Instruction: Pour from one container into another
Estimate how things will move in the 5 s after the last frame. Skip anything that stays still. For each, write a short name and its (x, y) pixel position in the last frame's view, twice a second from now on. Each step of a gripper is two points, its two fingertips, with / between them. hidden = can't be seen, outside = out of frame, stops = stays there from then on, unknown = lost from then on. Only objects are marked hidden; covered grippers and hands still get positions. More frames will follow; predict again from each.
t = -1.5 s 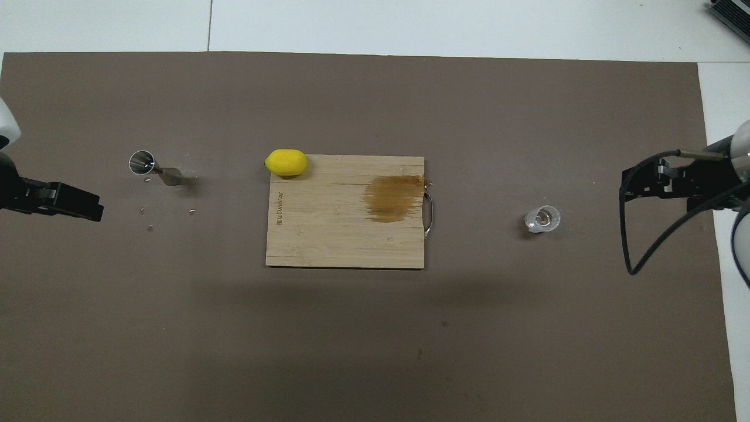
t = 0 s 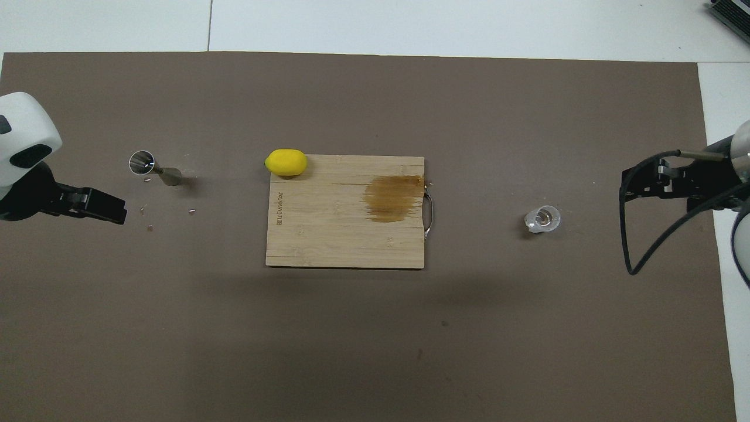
robot's left gripper: (119, 215)/(58, 208) (93, 205)/(42, 215) (78, 189)/(46, 229) (89, 176)/(84, 225) (90, 165)/(104, 206) (110, 157)/(128, 195) (118, 151)/(139, 188) (128, 151)/(150, 186) (133, 151)/(153, 182) (136, 155)/(154, 182) (142, 158)/(153, 175)

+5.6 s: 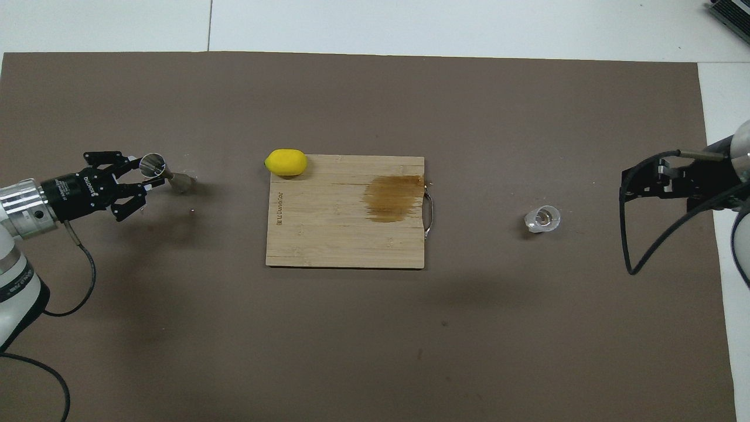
metal jigger: (165, 172) (209, 171) (283, 161) (355, 182) (387, 184) (397, 185) (398, 188) stops
robot's left gripper: (150, 159)/(160, 176) (192, 156)/(199, 178) (271, 145)/(281, 167) (351, 168)/(365, 187) (381, 173)/(394, 191) (391, 173)/(404, 192) (391, 177)/(404, 195) (388, 176)/(404, 198) (377, 169)/(403, 206) (385, 164)/(409, 207) (379, 150)/(388, 199)
robot's right gripper: (687, 205)/(624, 195) (687, 205)/(624, 195) (688, 205)/(624, 195) (688, 205)/(624, 195) (688, 205)/(624, 195) (688, 205)/(624, 195) (688, 205)/(624, 195) (698, 206)/(634, 194) (705, 202)/(643, 183) (703, 204)/(652, 167) (662, 204)/(631, 157)

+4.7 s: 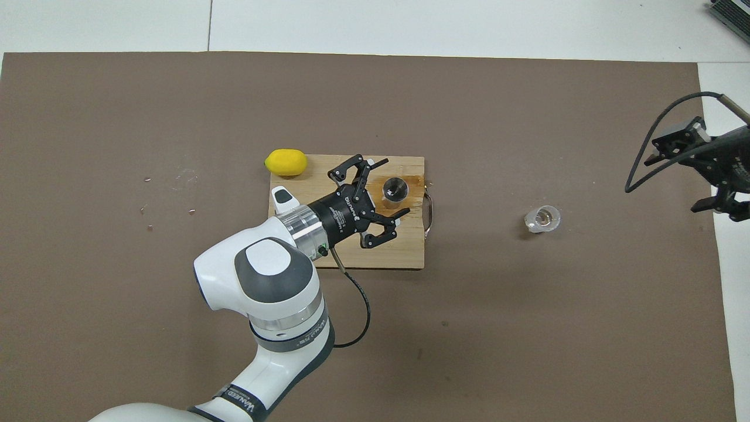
small clear glass: (543, 219) (543, 219) (543, 219) (543, 219) (543, 219) (543, 219) (543, 219) (543, 219) (538, 214) (520, 197) (491, 178)
robot's left gripper: (385, 158)/(404, 204) (378, 156)/(377, 205) (346, 186)/(318, 225) (249, 196)/(205, 220) (133, 200)/(82, 209) (91, 201)/(30, 200) (99, 200)/(37, 197) (99, 199)/(38, 197) (84, 208)/(18, 204) (97, 212)/(33, 207) (94, 212)/(29, 207)
robot's right gripper: (692, 203)/(649, 160) (643, 204)/(619, 158) (589, 214)/(579, 171) (568, 220)/(563, 180) (561, 231)/(556, 191) (552, 236)/(548, 196) (545, 236)/(542, 196) (540, 235)/(537, 202) (535, 228)/(533, 207) (512, 210)/(512, 188) (482, 193)/(483, 170)

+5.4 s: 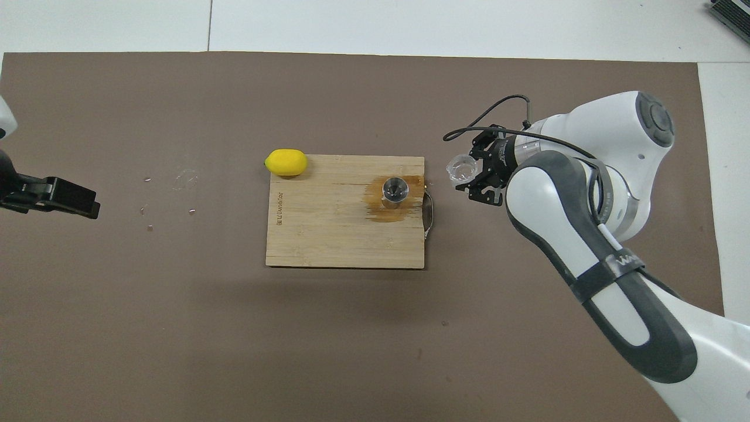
small clear glass: (463, 170) (442, 172) (427, 175) (420, 180) (416, 183) (414, 184) hidden hidden hidden hidden hidden
robot's right gripper: (460, 187)/(461, 163) (441, 187)/(441, 163) (432, 190)/(429, 165) (430, 191)/(425, 167) (427, 191)/(420, 167) (428, 189)/(419, 166) (426, 189)/(415, 166) (426, 189)/(413, 168) (429, 189)/(415, 168) (426, 189)/(412, 168) (423, 191)/(411, 169)

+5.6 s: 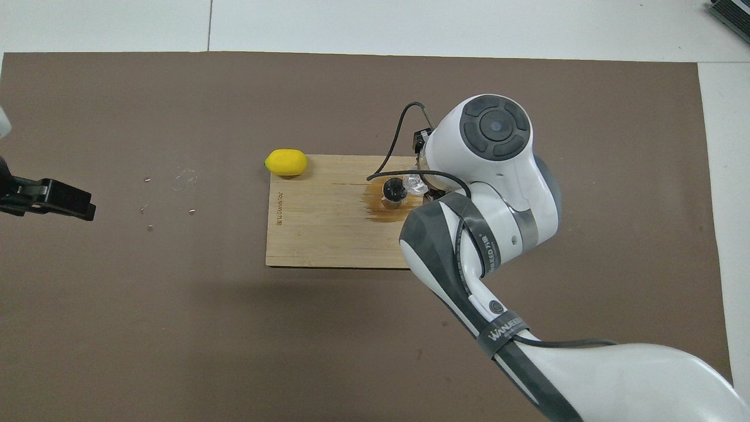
small clear glass: (416, 183) (446, 187) (476, 191) (503, 200) (525, 213) (544, 221) (560, 227) (567, 229) (566, 229) (566, 229) hidden
robot's right gripper: (429, 190)/(421, 166) (453, 184)/(449, 160) (476, 198)/(473, 176) (500, 214)/(498, 192) (519, 226)/(515, 205) (539, 232)/(535, 211) (555, 238)/(552, 216) (561, 243)/(556, 214) (572, 247)/(567, 207) (582, 246)/(569, 205) (560, 247)/(527, 217)

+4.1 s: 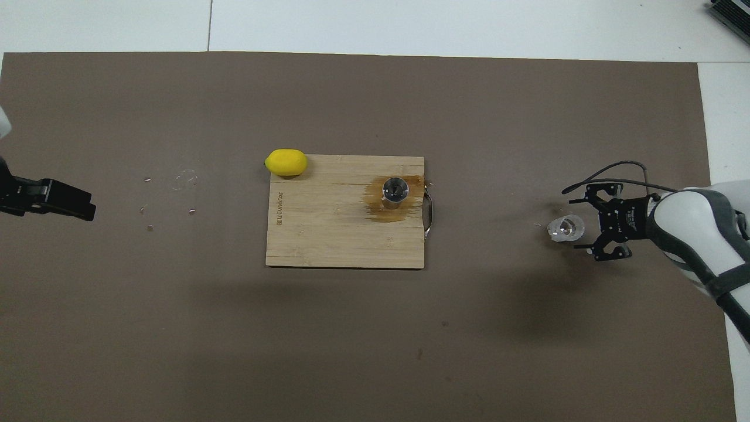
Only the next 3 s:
robot's right gripper: (575, 244)/(570, 204) (579, 247)/(561, 207) (553, 246)/(515, 222) (594, 238)/(545, 221) (685, 212)/(623, 194) (694, 216)/(630, 202) (688, 213)/(624, 203)

